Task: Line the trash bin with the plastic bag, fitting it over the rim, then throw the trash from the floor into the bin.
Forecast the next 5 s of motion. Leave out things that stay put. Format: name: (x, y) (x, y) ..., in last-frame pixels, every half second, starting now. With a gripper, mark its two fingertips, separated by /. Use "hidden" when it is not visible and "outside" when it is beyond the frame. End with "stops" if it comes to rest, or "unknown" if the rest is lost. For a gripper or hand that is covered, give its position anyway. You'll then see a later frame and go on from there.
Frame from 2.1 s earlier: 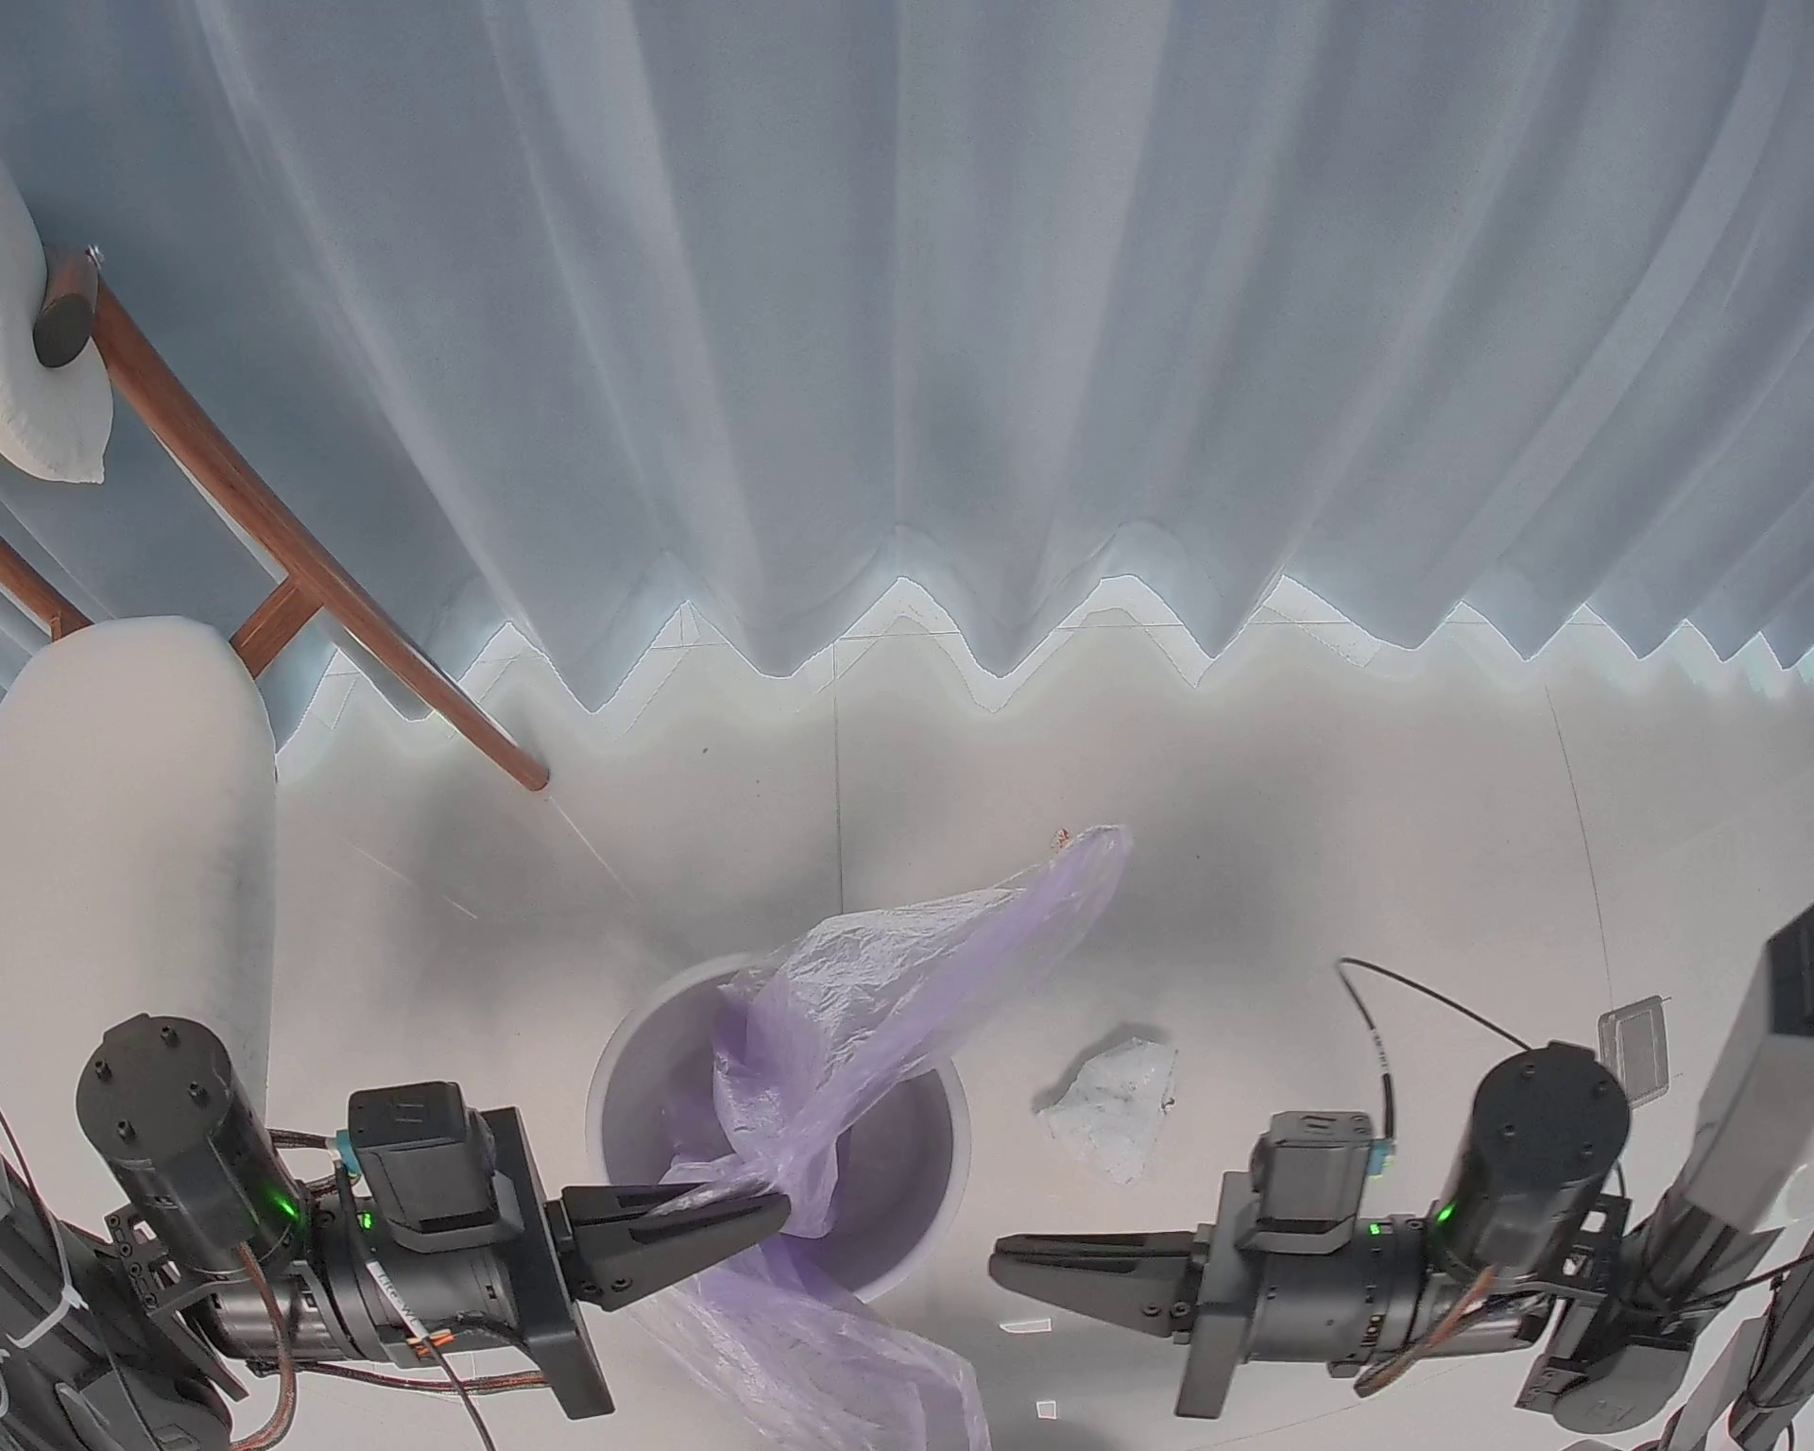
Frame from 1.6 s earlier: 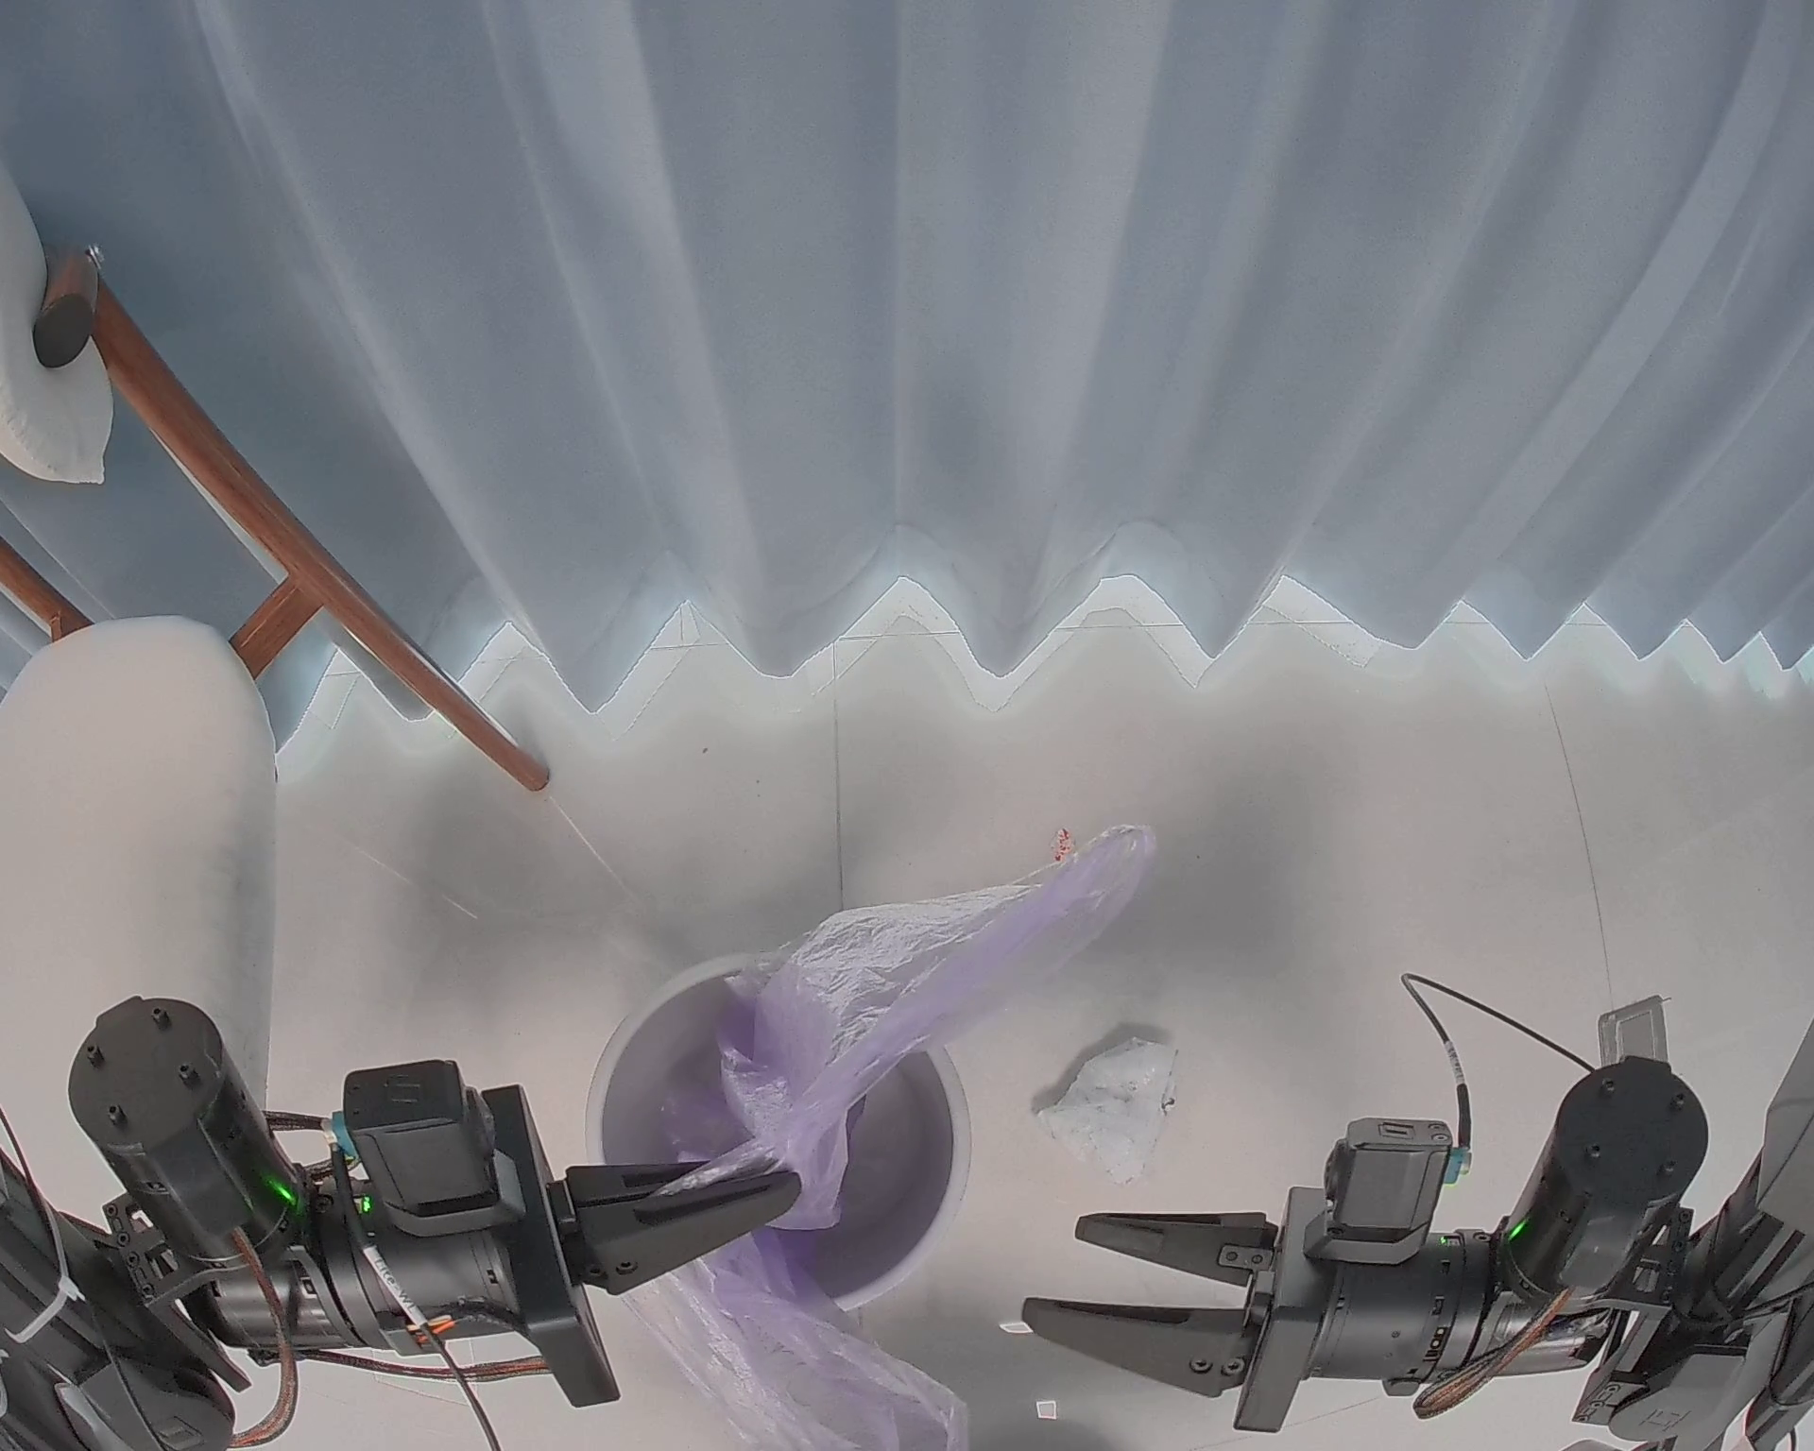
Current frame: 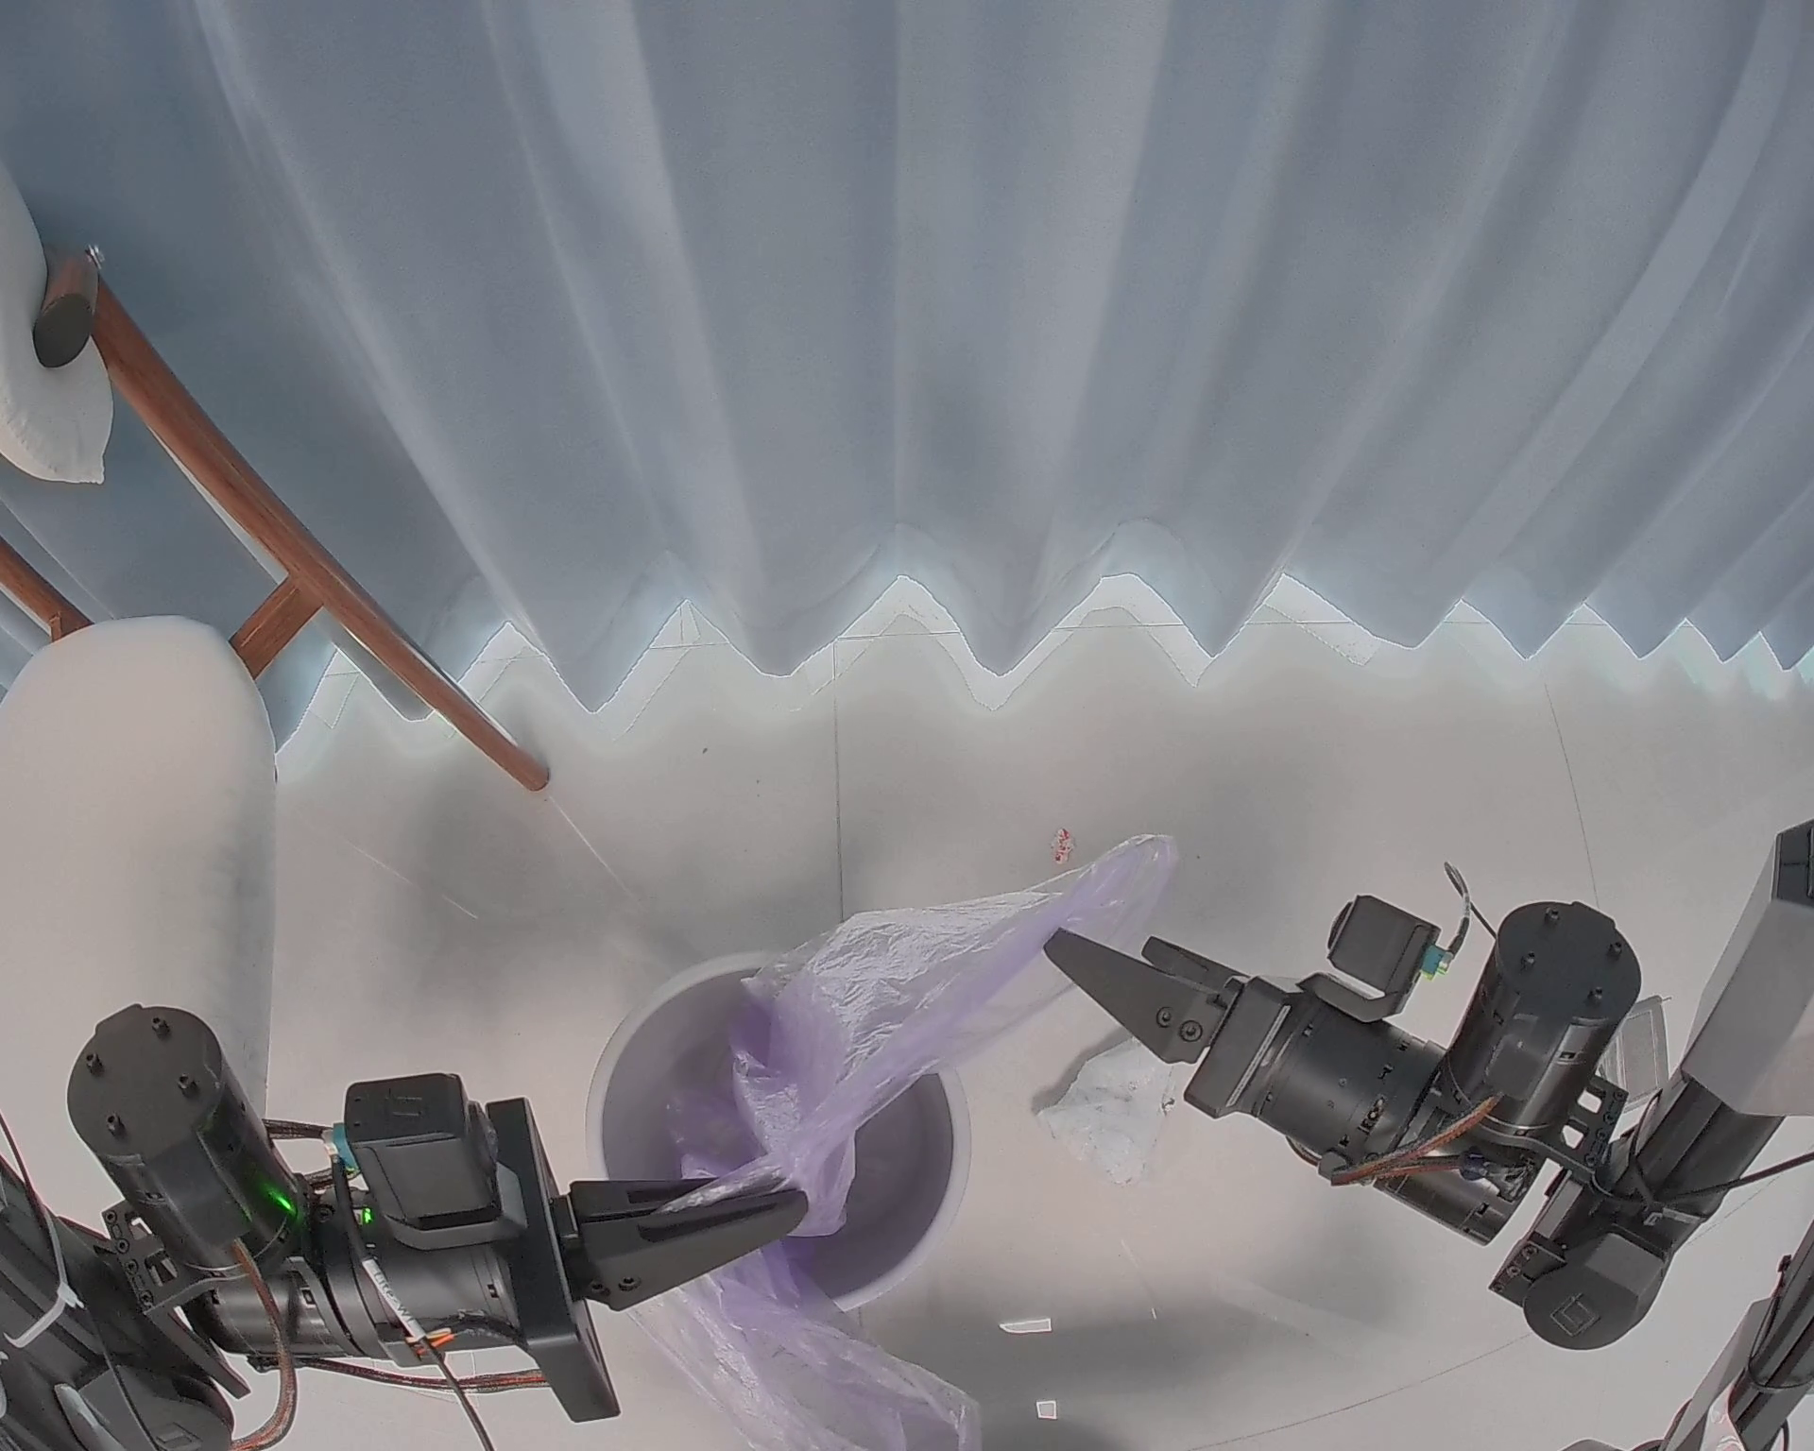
robot's left gripper: (793, 1196)/(798, 1205) (797, 1202)/(802, 1211) (795, 1217)/(800, 1227) (784, 1206)/(796, 1229) (671, 1096)/(783, 1245) (659, 1277)/(762, 1414) (649, 1311)/outside (685, 1368)/outside (719, 1347)/outside (754, 1403)/(785, 1434) (765, 1302)/(771, 1307)
robot's right gripper: (1054, 955)/(1147, 964) (1045, 961)/(1139, 971) (1072, 972)/(1096, 974) (1072, 987)/(1078, 987) (1076, 985)/(1081, 985) (1075, 990)/(1080, 991) (1071, 998)/(1076, 999) (1068, 999)/(1074, 999) (1068, 1006)/(1073, 1006) stops

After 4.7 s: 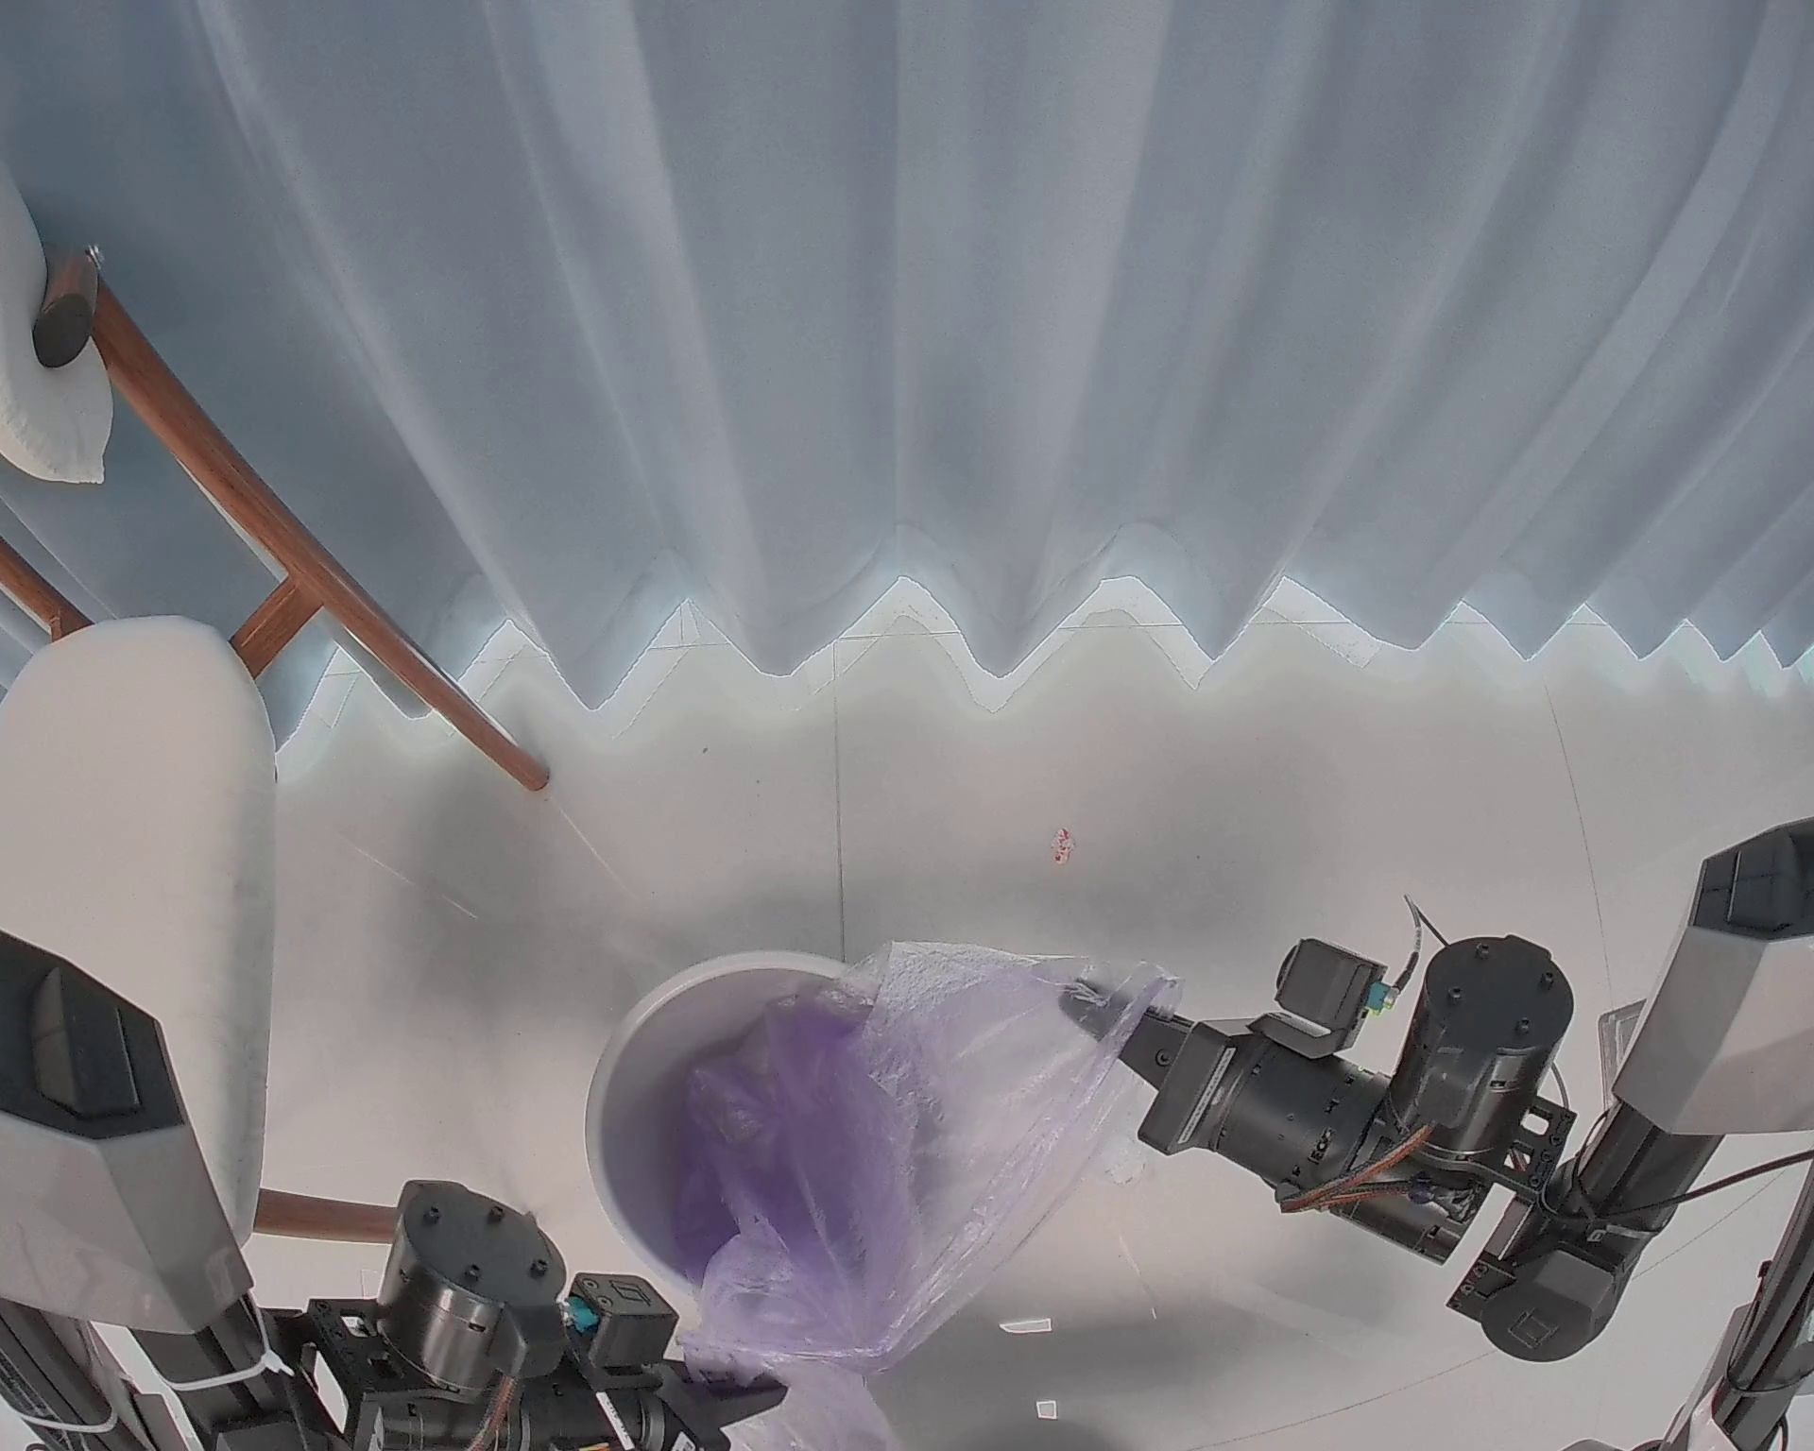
purple plastic bag: (881, 1156) (854, 1150) (827, 1143) (811, 1145) (817, 1161) (820, 1162) (812, 1143) (812, 1128) (813, 1114) (804, 1098) (787, 1084)
robot's left gripper: (773, 1387)/(779, 1393) (763, 1279)/(769, 1285) (751, 1308)/(754, 1312) (711, 1261)/(715, 1264) (709, 1248)/(716, 1252) (718, 1289)/(725, 1294) (701, 1310)/(708, 1315) (654, 1311)/(660, 1316) (609, 1265)/(616, 1269) (577, 1188)/(583, 1191) (550, 1120)/(556, 1121)
robot's right gripper: (1068, 1010)/(1074, 1010) (1070, 1014)/(1075, 1014) (1072, 1032)/(1078, 1032) (1069, 1044)/(1074, 1044) (1043, 1114)/(1050, 1113) (989, 1019)/(996, 1017) (982, 919)/(988, 918) (1027, 832)/(1033, 833) (1038, 866)/(1043, 868) (1010, 881)/(1015, 883) (974, 867)/(979, 868)

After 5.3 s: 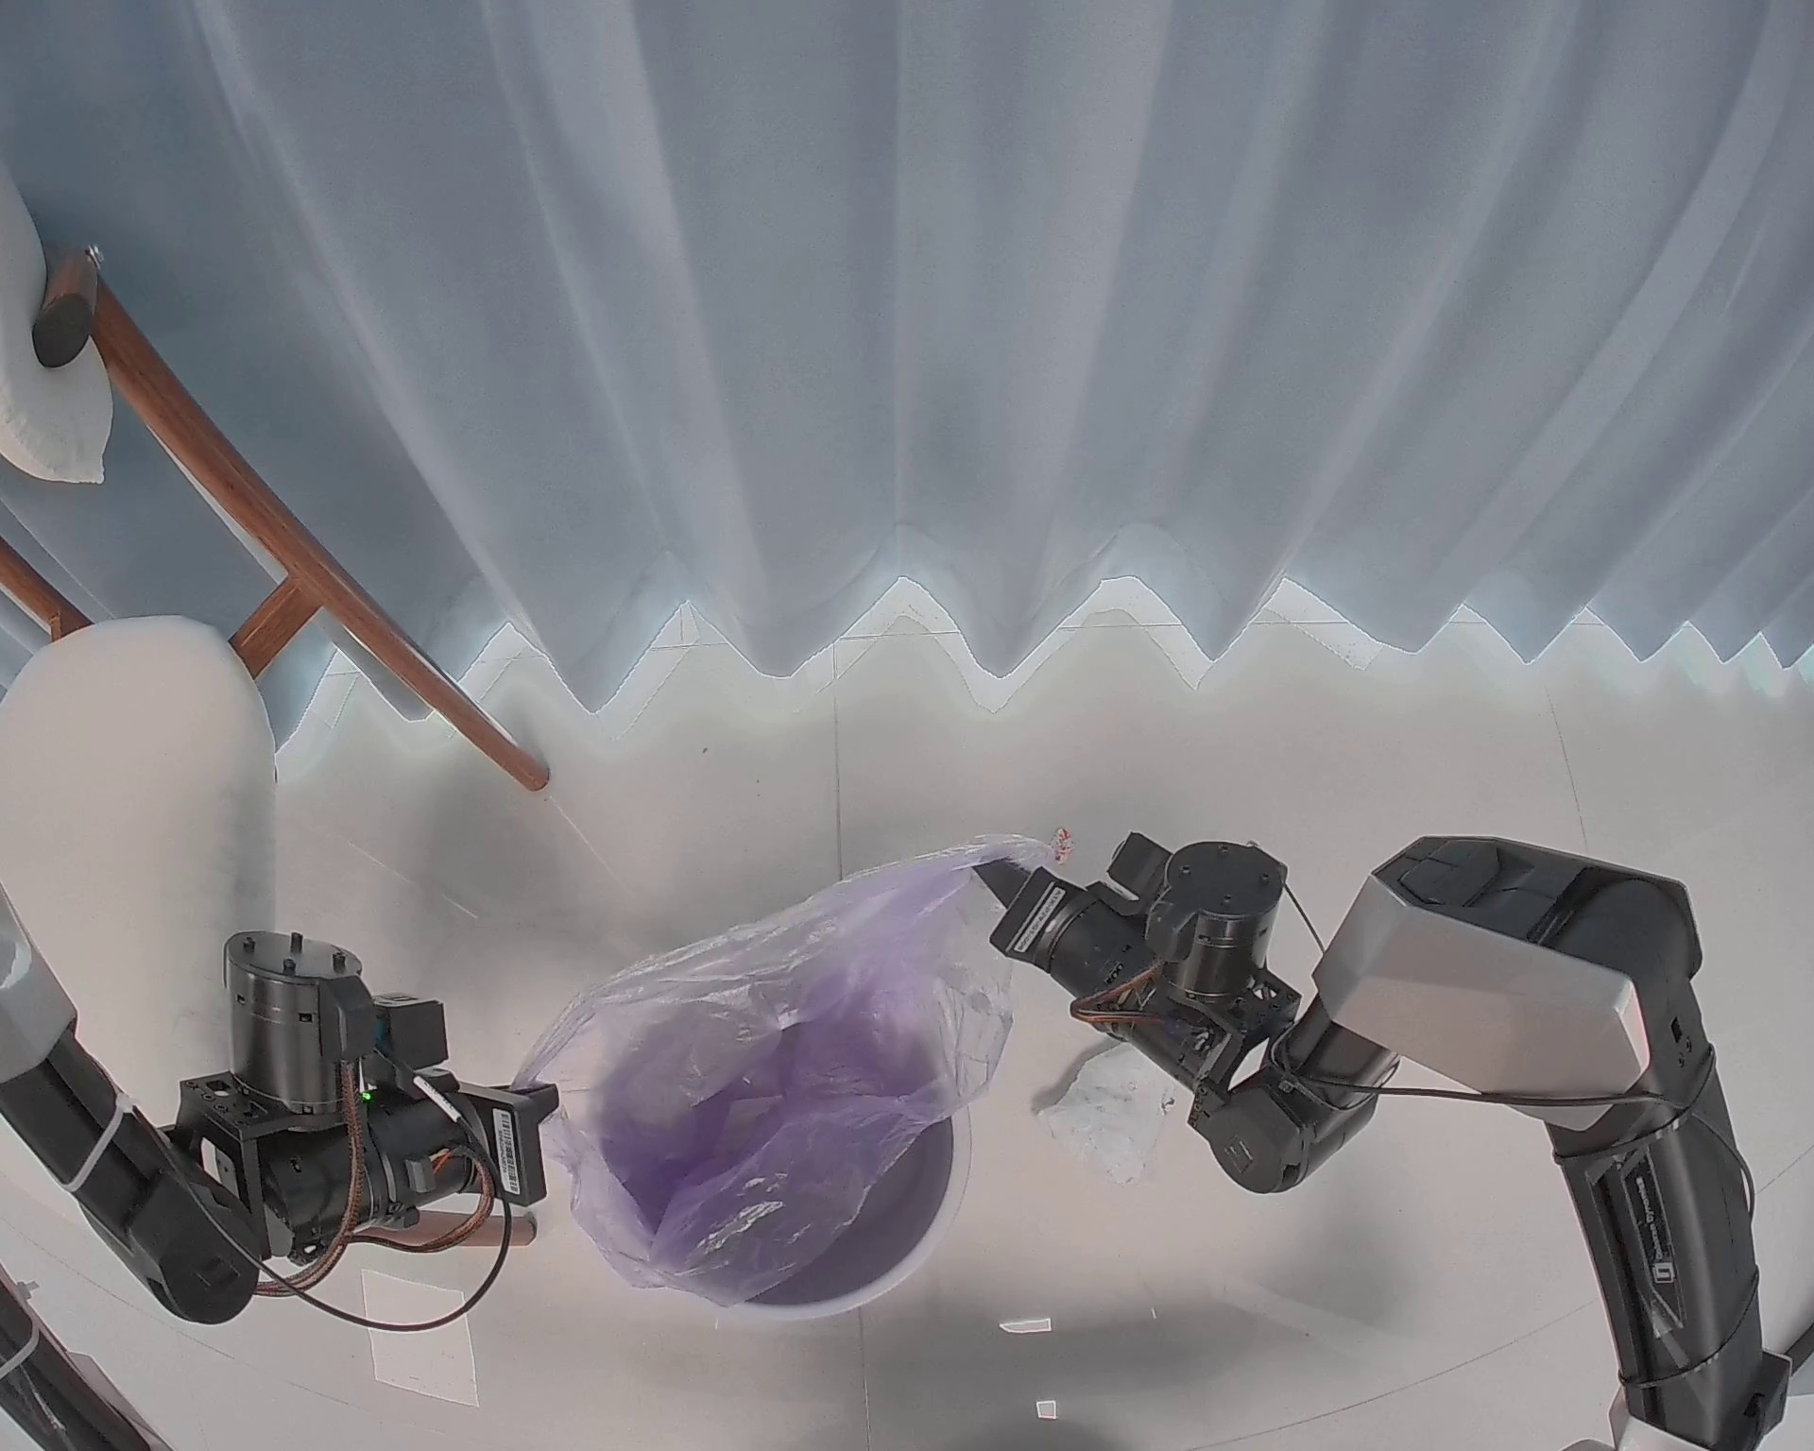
purple plastic bag: (782, 1077) (788, 1037) (785, 1032) (797, 1015) (799, 1012) (800, 1014) (802, 1016) (804, 1038) (809, 1093) (809, 1152) (806, 1177)
robot's left gripper: (548, 1096)/(554, 1098) (530, 1073)/(536, 1074) (530, 1064)/(536, 1064) (535, 1087)/(541, 1087) (534, 1084)/(540, 1085) (526, 1072)/(532, 1073) (525, 1078)/(531, 1079) (515, 1108)/(521, 1109) (498, 1187)/(504, 1189) (493, 1223)/(499, 1226) (493, 1214)/(499, 1216)
robot's right gripper: (976, 866)/(981, 868) (984, 835)/(988, 838) (973, 847)/(978, 850) (944, 816)/(1014, 869) (957, 889)/(1041, 947) (925, 927)/(1016, 988) (887, 993)/(986, 1047) (934, 1058)/(941, 1060) (943, 1180)/(949, 1181) (973, 1250)/(979, 1249) (988, 1239)/(994, 1238)

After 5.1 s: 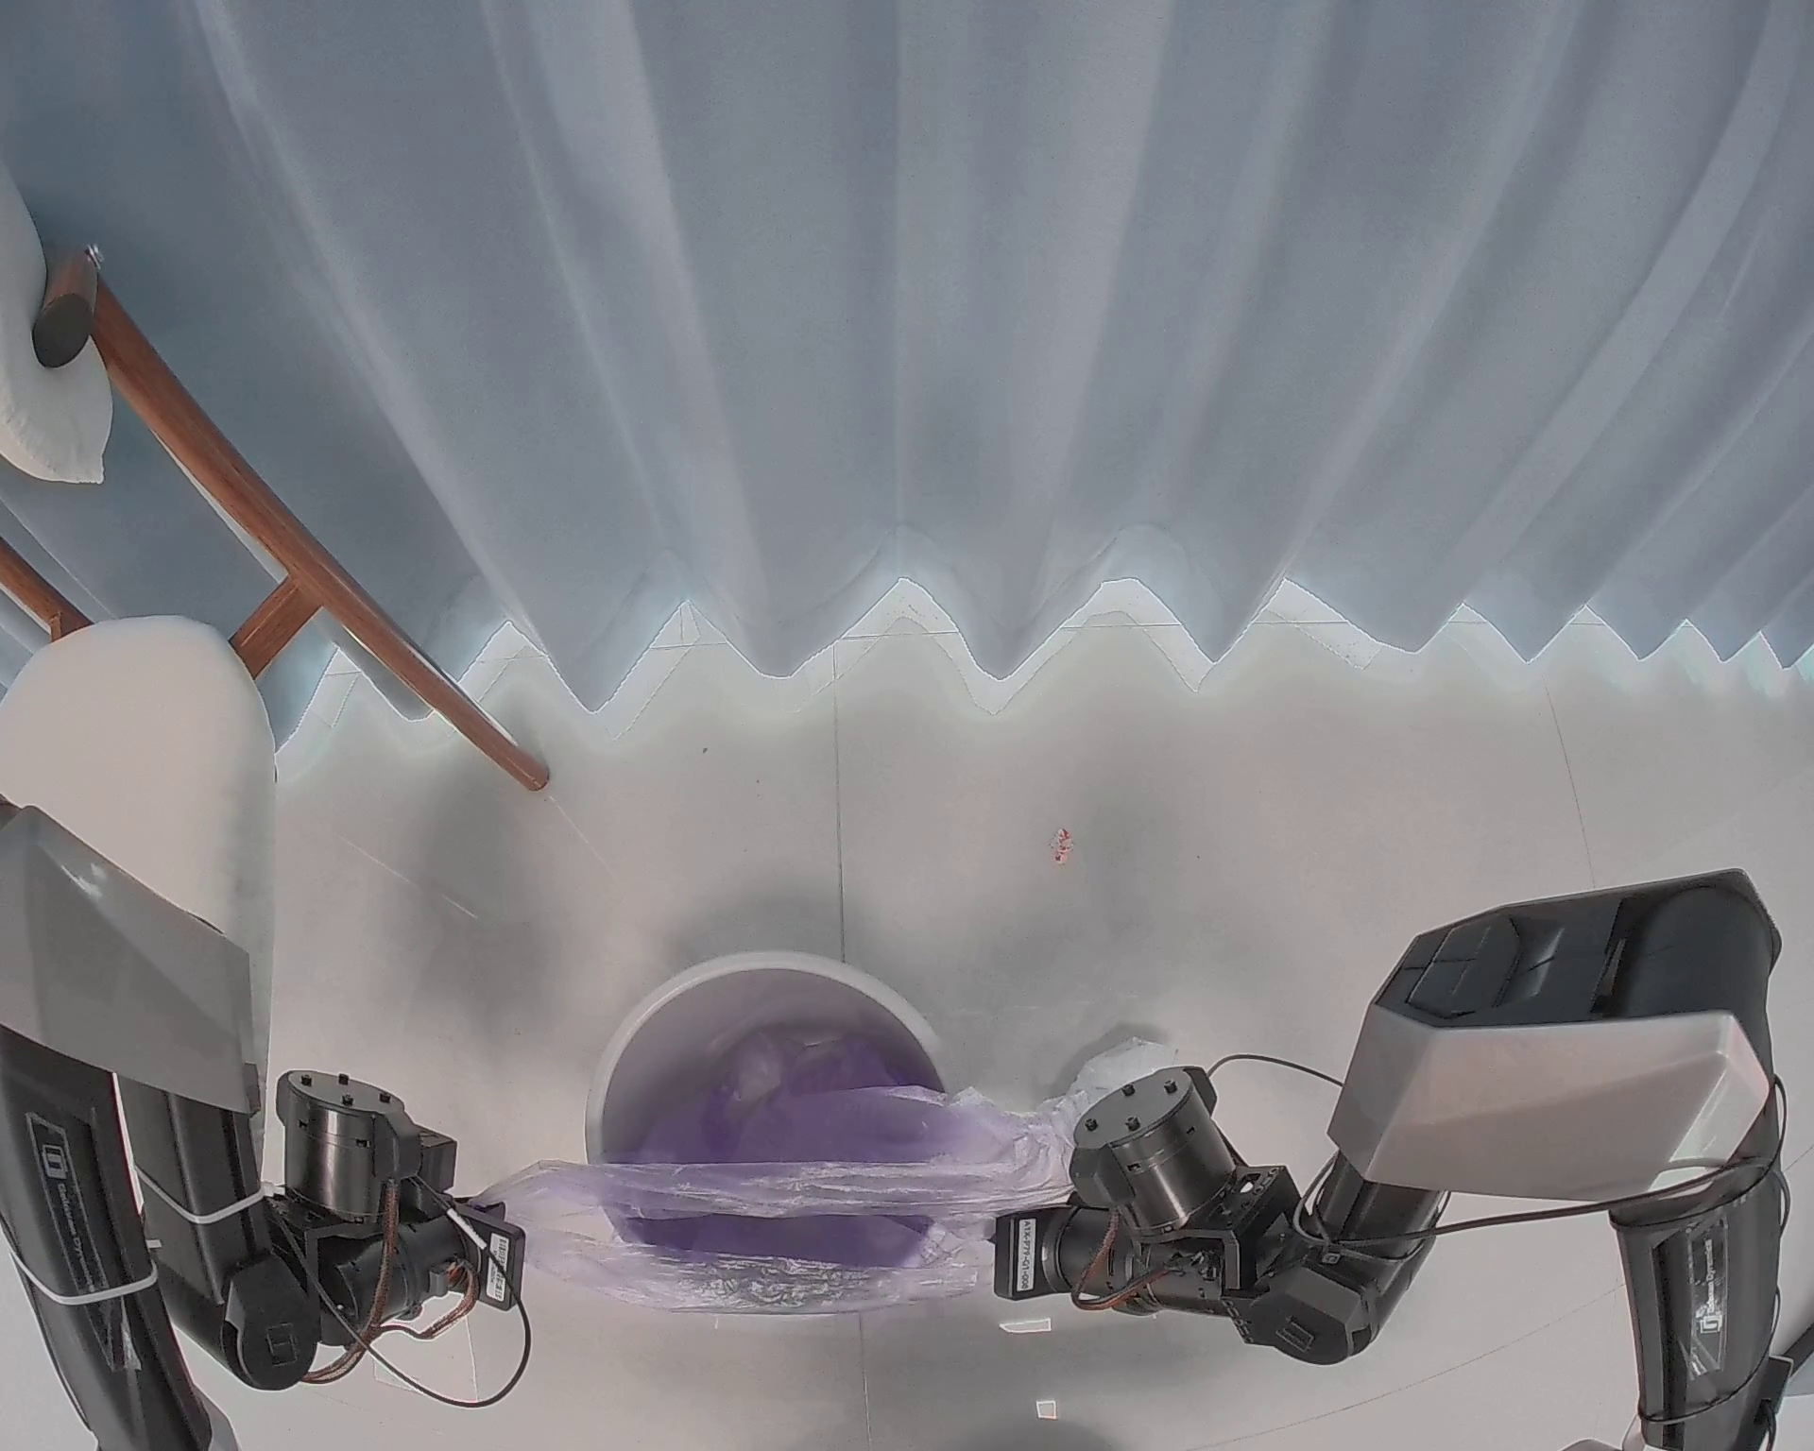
purple plastic bag: (805, 1182) (811, 1182) (811, 1153) (815, 1045) (799, 1057) (795, 1059) (796, 1043) (798, 1023) stops
robot's left gripper: (492, 1210)/(498, 1213) (503, 1184)/(510, 1186) (533, 1154)/(539, 1155) (518, 1095)/(525, 1097) (500, 1146)/(507, 1148) (497, 1119)/(503, 1121) (506, 1087)/(512, 1088) (504, 1047)/(511, 1048) (508, 1049)/(513, 1050) (499, 1064)/(524, 1068) (455, 1087)/(588, 1122)
robot's right gripper: (991, 1236)/(998, 1235) (994, 1237)/(1001, 1237) (986, 1232)/(992, 1231) (945, 1143)/(952, 1142) (971, 1176)/(978, 1175) (982, 1145)/(989, 1144) (999, 1088)/(1006, 1087) (1006, 1032)/(1013, 1032) (1008, 1029)/(1015, 1028) (975, 1049)/(1043, 1037) (932, 1155)/(1054, 1109)

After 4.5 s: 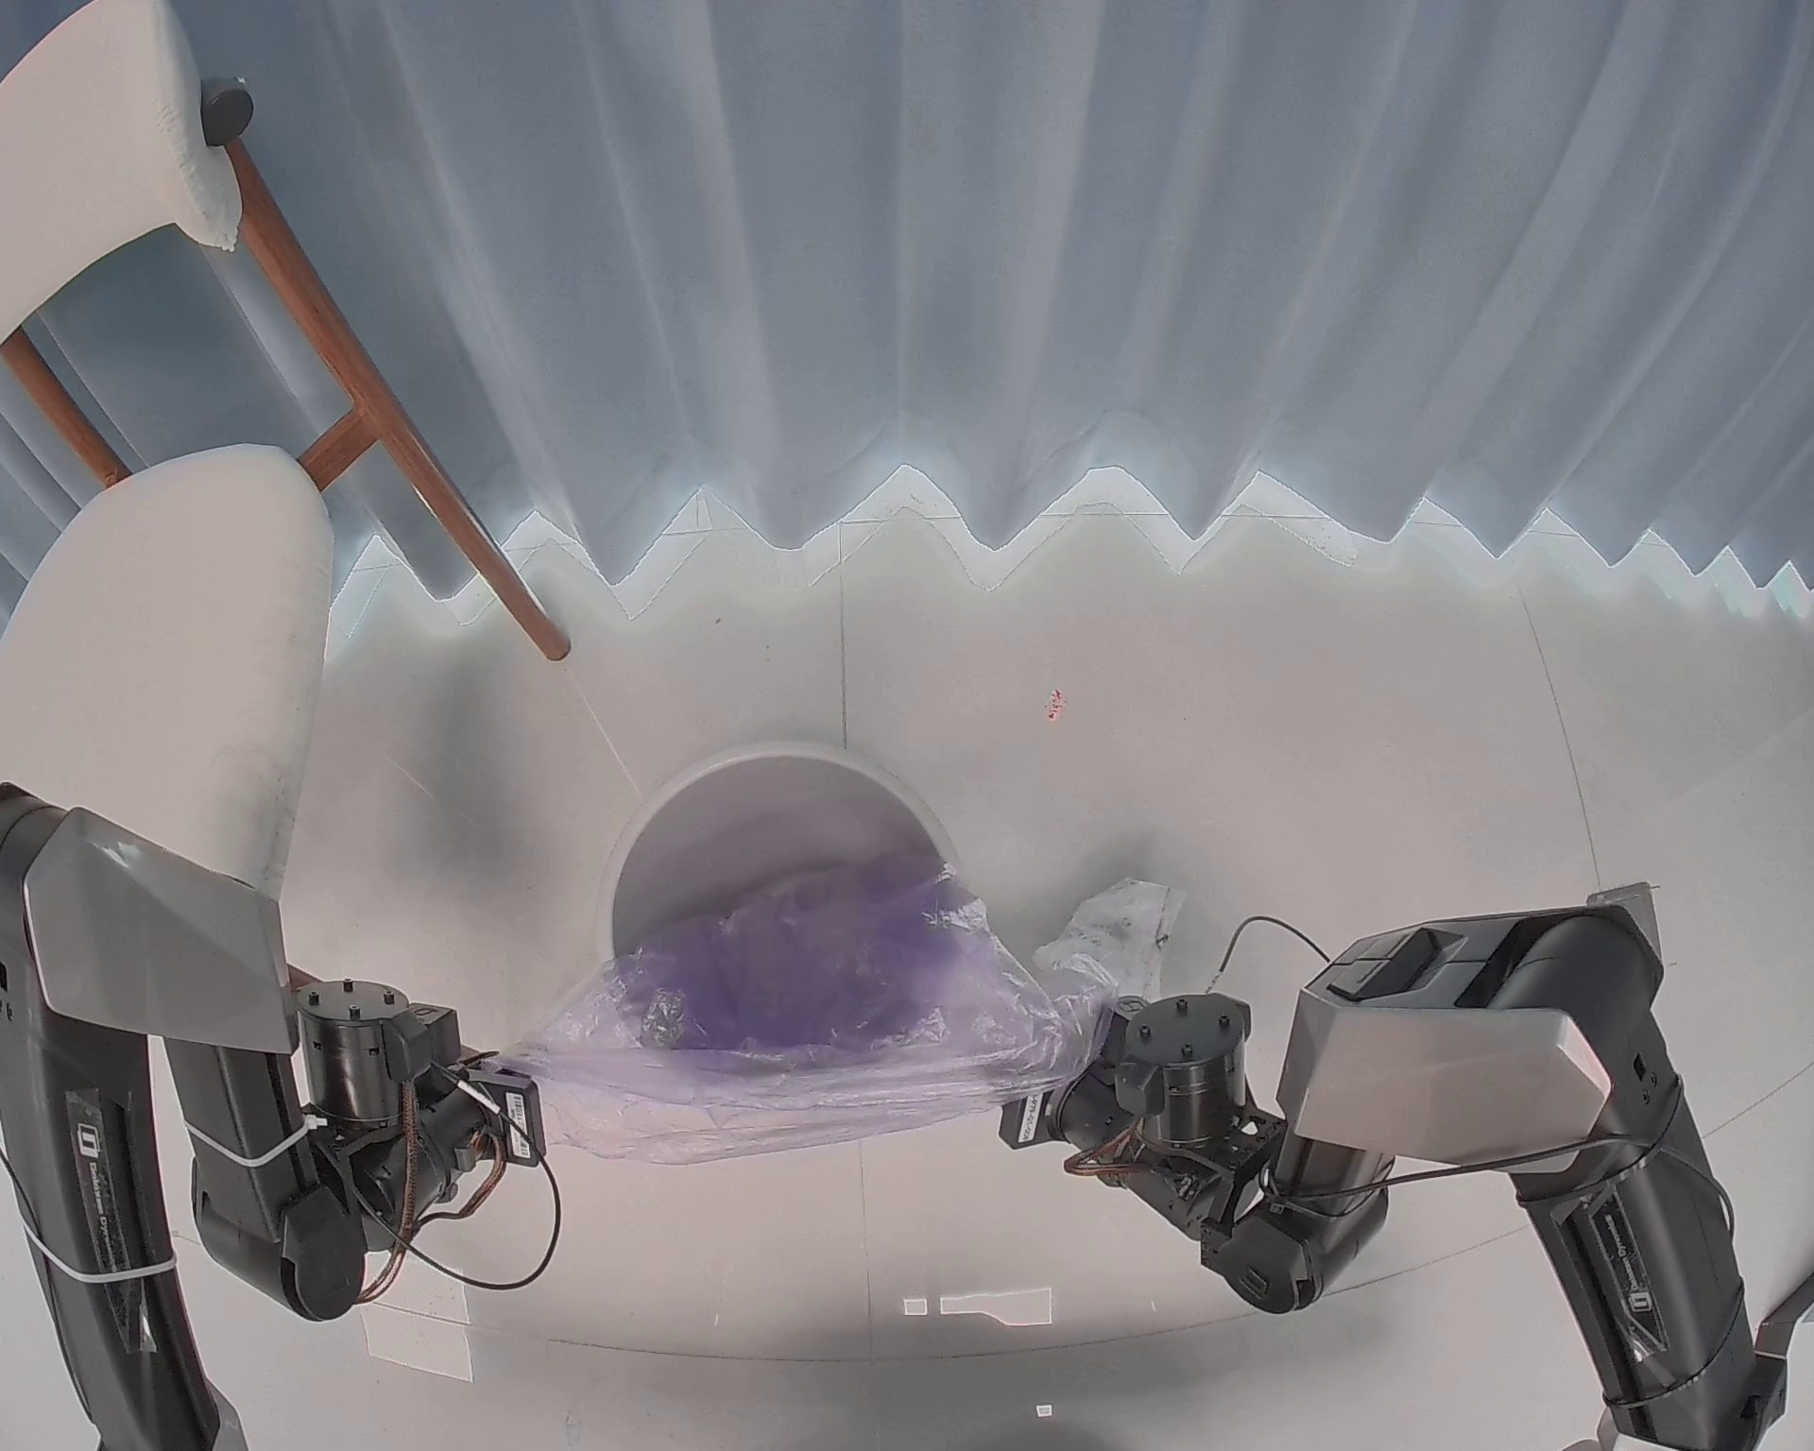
robot's left gripper: (499, 1064)/(524, 1068) (455, 1087)/(588, 1122) (520, 1115)/(664, 1153) (648, 1201)/(790, 1228) (652, 1174)/(777, 1174) (654, 1154)/(766, 1135) (672, 1145)/(772, 1101) (698, 1097)/(776, 1025) (728, 1098)/(815, 1031) (703, 1006)/(781, 928) (662, 936)/(739, 857)
robot's right gripper: (975, 1049)/(1043, 1037) (932, 1155)/(1054, 1109) (881, 1219)/(1006, 1163) (807, 1219)/(930, 1178) (803, 1165)/(927, 1129) (805, 1075)/(928, 1053) (838, 997)/(959, 986) (836, 992)/(958, 980) (834, 989)/(956, 976) (834, 987)/(957, 973) (841, 950)/(966, 942)

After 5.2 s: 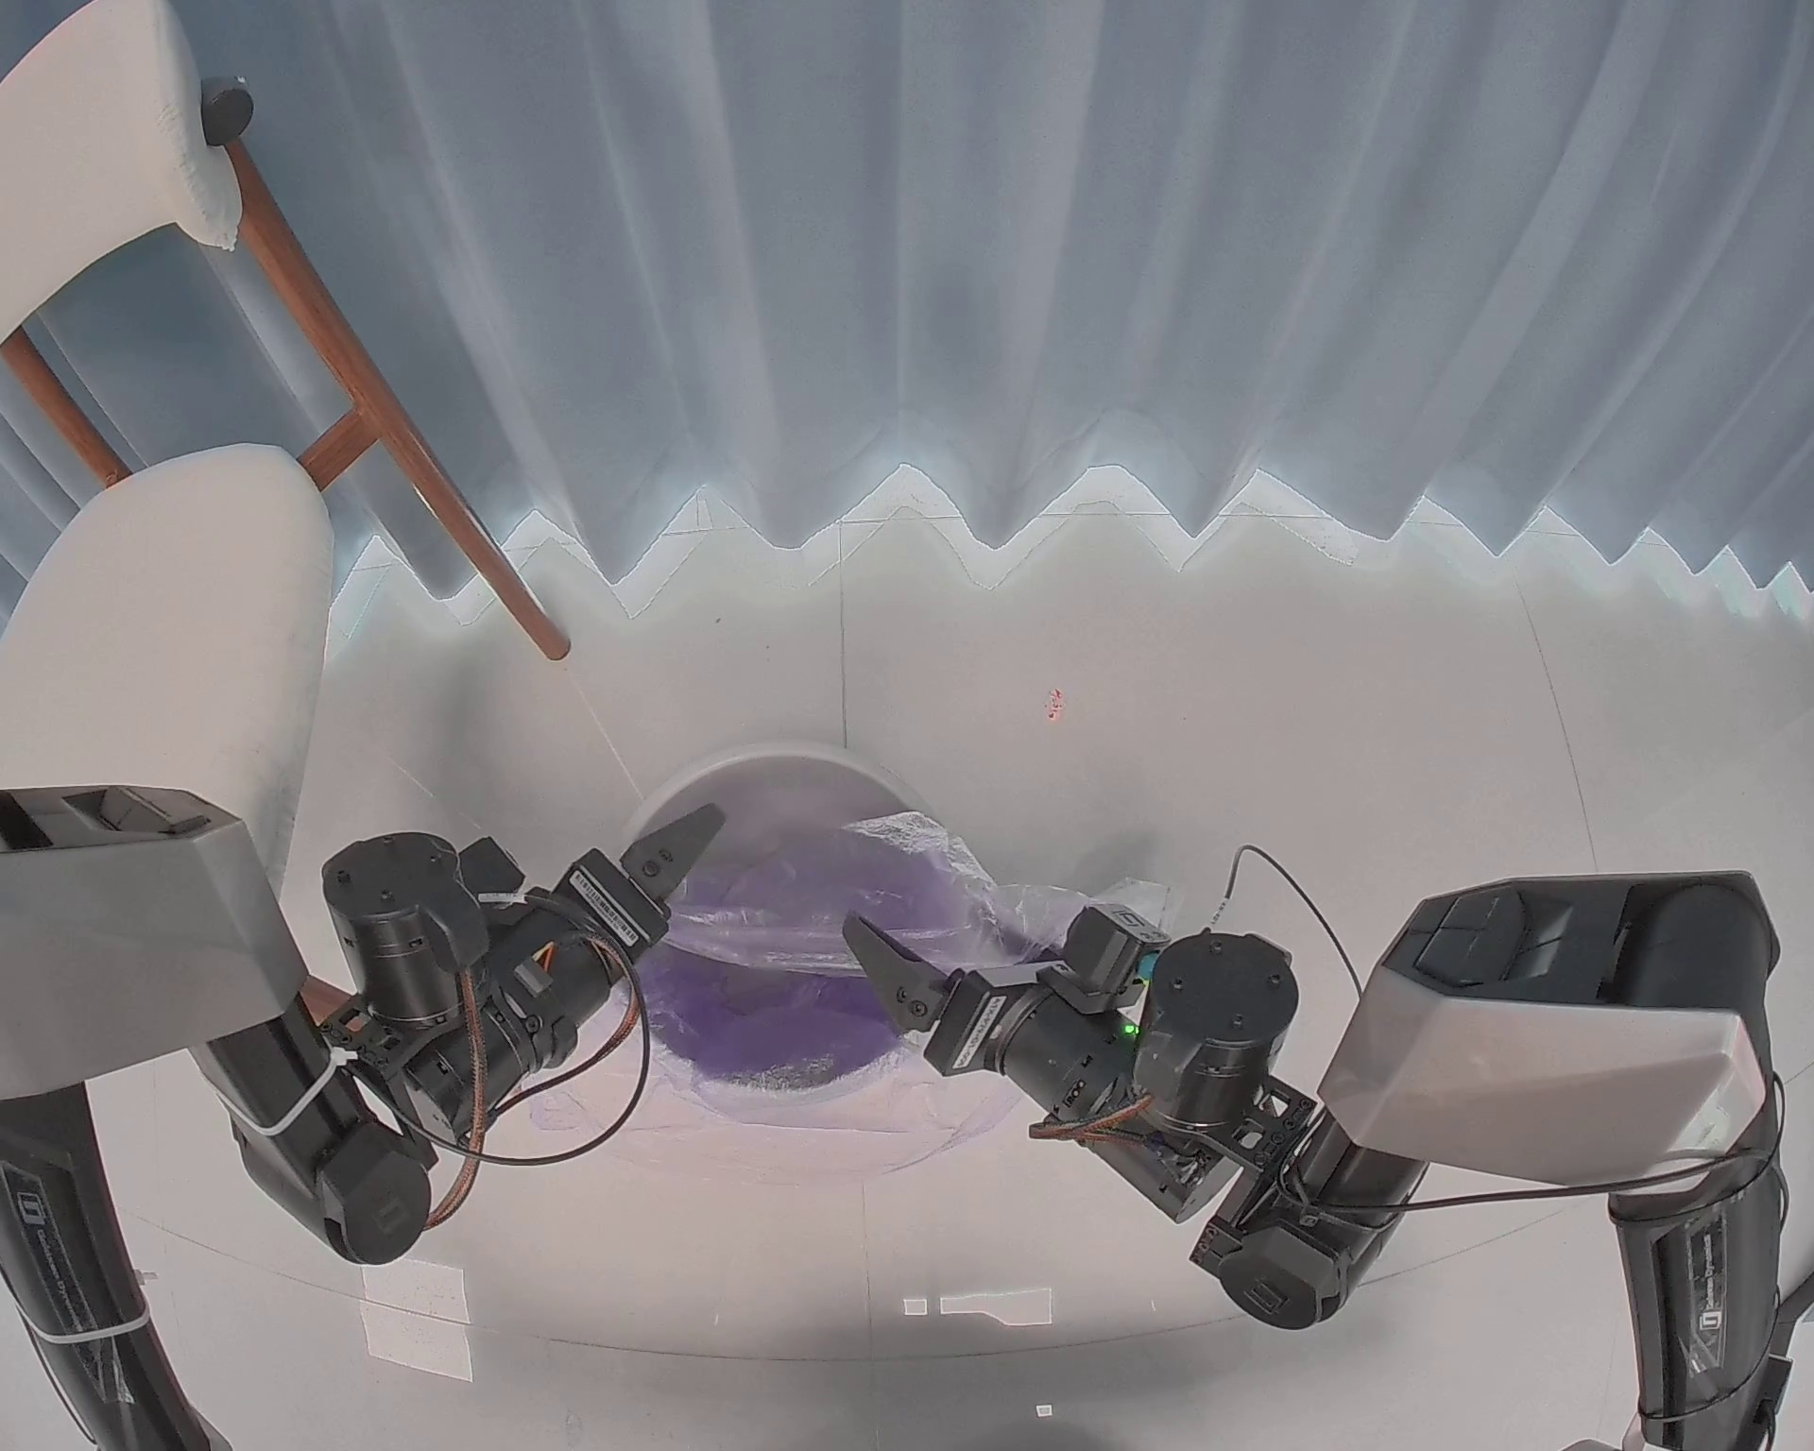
purple plastic bag: (802, 995) (838, 1030) (874, 1065) (910, 1100) (853, 1096) (807, 1096) (794, 1102) stops
robot's left gripper: (642, 903)/(717, 820) (637, 967)/(717, 891) (648, 940)/(731, 865) (672, 958)/(759, 886) (666, 948)/(761, 886) (625, 886)/(717, 817) (622, 887)/(712, 816) (641, 899)/(735, 830) (654, 917)/(750, 852) (662, 924)/(760, 860) (676, 973)/(780, 918)
robot's right gripper: (852, 932)/(975, 927) (857, 948)/(978, 943) (867, 945)/(988, 940) (877, 933)/(998, 928) (877, 933)/(999, 927) (871, 888)/(991, 890) (869, 878)/(981, 891) (865, 878)/(962, 907) (861, 905)/(945, 942) (872, 899)/(952, 939) (910, 847)/(993, 896)

